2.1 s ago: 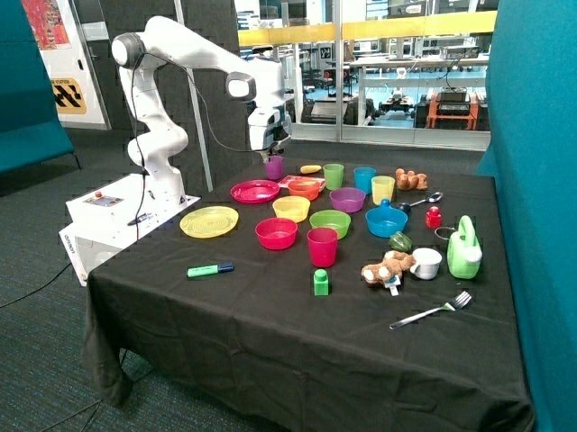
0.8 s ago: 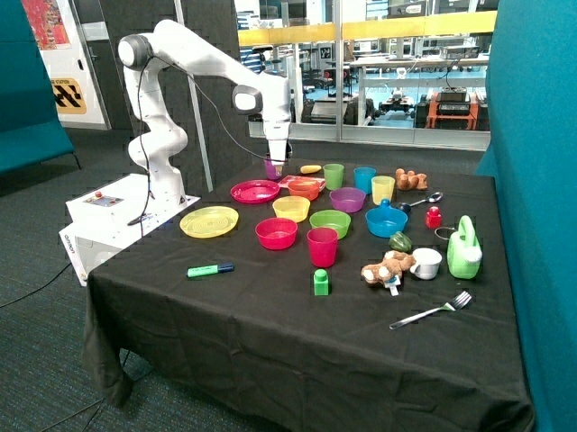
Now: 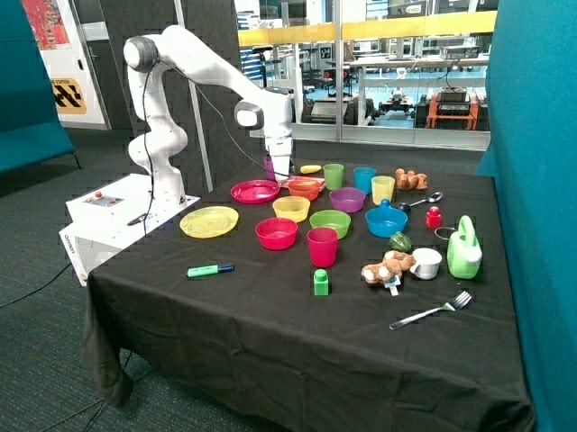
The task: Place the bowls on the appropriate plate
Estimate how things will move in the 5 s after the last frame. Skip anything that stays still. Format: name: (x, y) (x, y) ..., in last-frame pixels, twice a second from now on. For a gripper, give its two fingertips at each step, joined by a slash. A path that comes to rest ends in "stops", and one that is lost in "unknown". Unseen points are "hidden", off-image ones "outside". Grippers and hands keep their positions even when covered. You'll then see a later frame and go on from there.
yellow bowl: (291, 209) (291, 209) (291, 209) (291, 209) (291, 209) (291, 209) (291, 209) (288, 204) (281, 196) (264, 190) (247, 184)
gripper: (281, 185)/(281, 182) (284, 191)/(283, 187) (287, 197)/(286, 193) (290, 200)/(289, 197) (291, 204)/(290, 201) (290, 203)/(290, 203) (291, 202)/(291, 202) (290, 195)/(290, 194) (284, 185)/(284, 185) (273, 178)/(273, 178) (257, 173)/(257, 173)

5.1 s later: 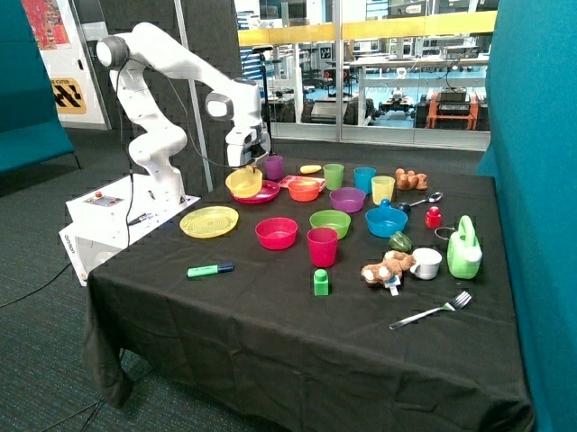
yellow bowl: (243, 183) (229, 186) (218, 195) (214, 202) (213, 209) (211, 214) stops
gripper: (252, 174)/(253, 174) (242, 177)/(243, 177) (230, 187)/(231, 187) (228, 196)/(229, 196) (226, 202)/(227, 202) (223, 202)/(224, 202) (222, 200)/(222, 200) (218, 201)/(223, 199) (221, 199)/(233, 194) (234, 195)/(247, 188) (251, 192)/(258, 186)

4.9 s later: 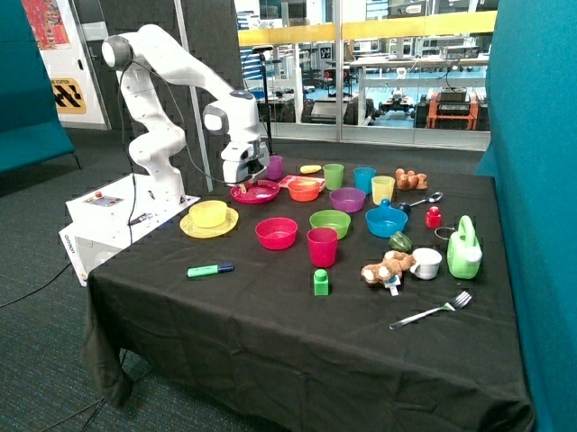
gripper: (247, 192)/(255, 187) (262, 192)/(268, 187) (277, 195)/(281, 189) (280, 200)/(285, 195) (282, 205)/(287, 199) (280, 209)/(286, 203) (277, 215)/(284, 208) (276, 221)/(283, 215) (278, 224)/(284, 218) stops

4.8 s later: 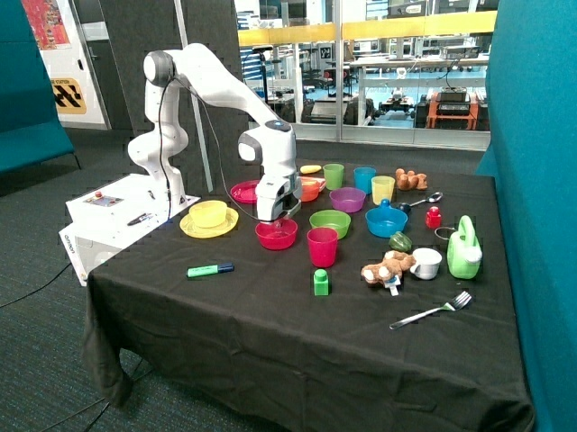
pinkish-red bowl: (276, 233) (274, 234) (272, 234) (274, 231) (278, 220) (280, 207) (279, 198) (276, 190) (274, 183) (271, 180) (265, 179)
gripper: (280, 227)/(286, 221) (281, 226)/(283, 224) (281, 226)/(281, 225) (282, 221)/(282, 221) (285, 209)/(285, 208) (286, 196)/(286, 196) (283, 188)/(283, 188) (280, 181)/(280, 181) (277, 176)/(277, 175) (272, 173)/(272, 173) (265, 172)/(265, 171)

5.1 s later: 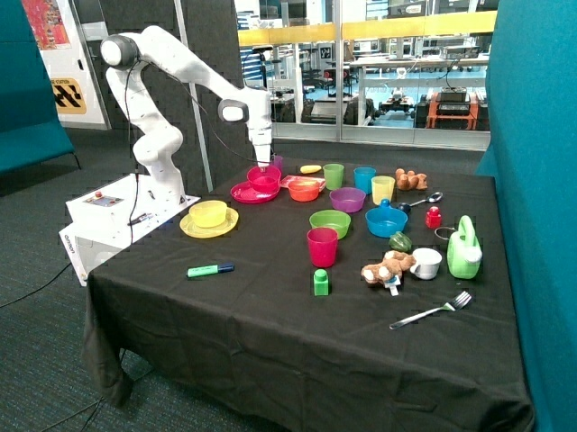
pinkish-red bowl: (264, 179) (261, 176) (252, 176) (250, 179) (251, 183) (253, 185) (254, 186) stops
gripper: (264, 171)/(264, 171) (260, 170)/(260, 169) (252, 169)/(252, 169) (251, 171)/(251, 171) (253, 175)/(253, 175) (254, 177)/(254, 177) (256, 178)/(256, 178) (257, 179)/(257, 178) (259, 176)/(259, 176) (265, 170)/(265, 168) (272, 166)/(273, 162)

